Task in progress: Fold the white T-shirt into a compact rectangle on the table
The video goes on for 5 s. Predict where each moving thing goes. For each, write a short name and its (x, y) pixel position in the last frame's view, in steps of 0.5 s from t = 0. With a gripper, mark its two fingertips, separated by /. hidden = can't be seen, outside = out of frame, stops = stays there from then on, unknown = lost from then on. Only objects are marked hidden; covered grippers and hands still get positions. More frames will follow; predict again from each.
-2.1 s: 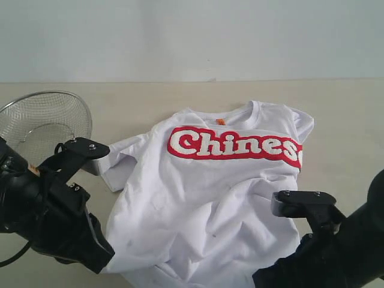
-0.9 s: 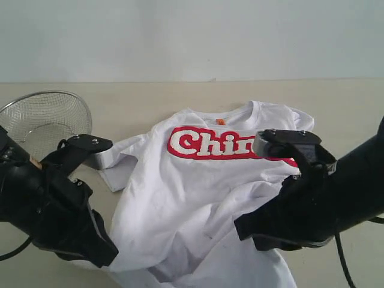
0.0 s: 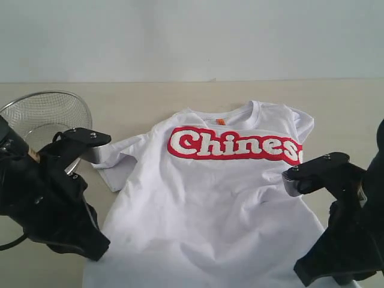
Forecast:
white T-shirt: (211, 201) (211, 202) (215, 200) (215, 200) (215, 200) (214, 200) (209, 198) (204, 194) stops
robot's left gripper: (102, 253)/(104, 255) (85, 259)/(87, 261) (120, 236)/(140, 249) (140, 245)/(147, 250) (128, 254)/(135, 259) (119, 248)/(126, 253) (116, 250)/(123, 255) (112, 255)/(118, 260) (111, 256)/(117, 261) (109, 259)/(115, 265) (108, 260)/(114, 266)
robot's right gripper: (338, 278)/(338, 278) (348, 285)/(348, 285) outside/(363, 269) outside outside outside (273, 229)/(273, 229) (213, 209)/(215, 209) (180, 225)/(214, 223) (174, 225)/(207, 223) (225, 207)/(253, 206)

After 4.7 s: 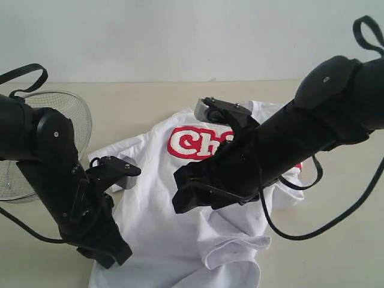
white T-shirt: (203, 193) (203, 193) (203, 193) (203, 193) (203, 193) (203, 193) (202, 192) (202, 192) (204, 194) (214, 199) (222, 202)
robot's right gripper: (173, 208)/(207, 205) (235, 217)/(262, 216) (241, 251)/(281, 252) (229, 224)/(268, 236) (225, 218)/(261, 240) (222, 230)/(254, 249) (239, 235)/(240, 235) (244, 220)/(244, 220) (265, 211)/(265, 211) (323, 227)/(323, 227) outside

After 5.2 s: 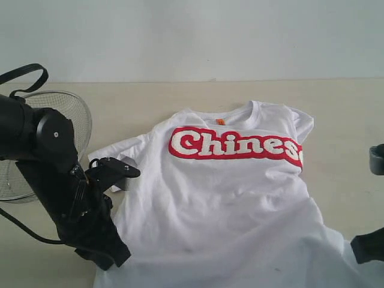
robot's left gripper: (106, 262)/(113, 268) (106, 262)/(113, 268) (106, 262)/(112, 267) (117, 238)/(124, 243) (157, 185)/(164, 188) (160, 184)/(166, 187) (161, 201)/(162, 202) stops
robot's right gripper: outside outside outside outside (338, 128)/(338, 128) (299, 116)/(299, 116) (300, 122)/(300, 122) (299, 134)/(299, 134) (305, 136)/(305, 136) (310, 134)/(310, 134) (308, 120)/(308, 120)

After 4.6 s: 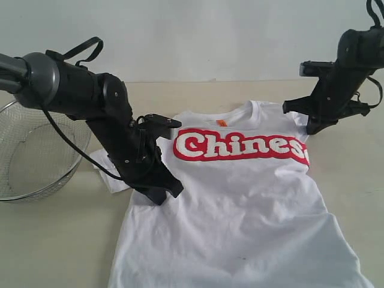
robot's left gripper: (162, 202)/(164, 203) (162, 203)/(164, 204) (162, 203)/(164, 204) (162, 204)/(164, 205) (159, 212)/(160, 213) (158, 213)/(160, 214) (158, 213)/(160, 214) (158, 213)/(160, 214) (154, 215)/(156, 216) (160, 153)/(162, 154) (171, 126)/(173, 127)
robot's right gripper: (312, 134)/(312, 134) (301, 116)/(301, 116) (296, 126)/(296, 126) (316, 129)/(316, 129) (333, 115)/(333, 115) (314, 134)/(314, 134) (324, 138)/(324, 138) (354, 136)/(354, 136) (327, 103)/(327, 103) (280, 113)/(280, 113) (247, 157)/(247, 157)

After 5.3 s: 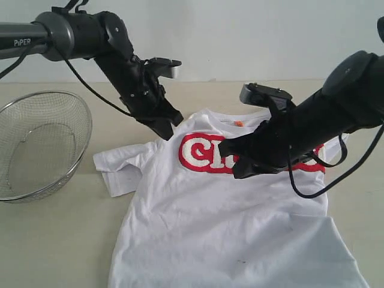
robot's left gripper: (171, 137)/(172, 138) (185, 141)/(187, 142) (153, 124)/(173, 132) (157, 136)/(176, 144) (169, 139)/(171, 140) (211, 144)/(213, 145) (219, 174)/(228, 180) (203, 143)/(216, 150) (211, 141)/(224, 145) (235, 160)/(249, 166) (200, 137)/(212, 146)
robot's right gripper: (234, 174)/(234, 174) (234, 174)/(234, 174) (231, 182)/(231, 182) (230, 186)/(230, 186) (230, 196)/(230, 196) (229, 208)/(229, 208) (232, 204)/(232, 204) (231, 195)/(231, 195) (248, 159)/(248, 159) (289, 126)/(289, 126) (288, 127)/(288, 127)

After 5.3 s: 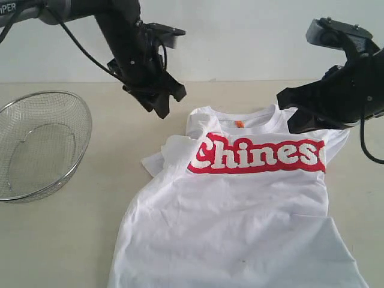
robot's left gripper: (155, 111)/(169, 117) (164, 129)/(187, 134) (174, 145)/(190, 147) (199, 147)/(201, 147) (226, 167)/(228, 167) (229, 187)/(231, 187) (232, 167)/(234, 168) (179, 138)/(181, 139) (177, 121)/(187, 122) (151, 116)/(153, 116) (182, 142)/(183, 142)
robot's right gripper: (289, 128)/(289, 128) (289, 128)/(289, 128) (289, 128)/(289, 128) (289, 127)/(289, 127) (289, 127)/(289, 127) (289, 127)/(289, 127) (290, 118)/(290, 118) stops

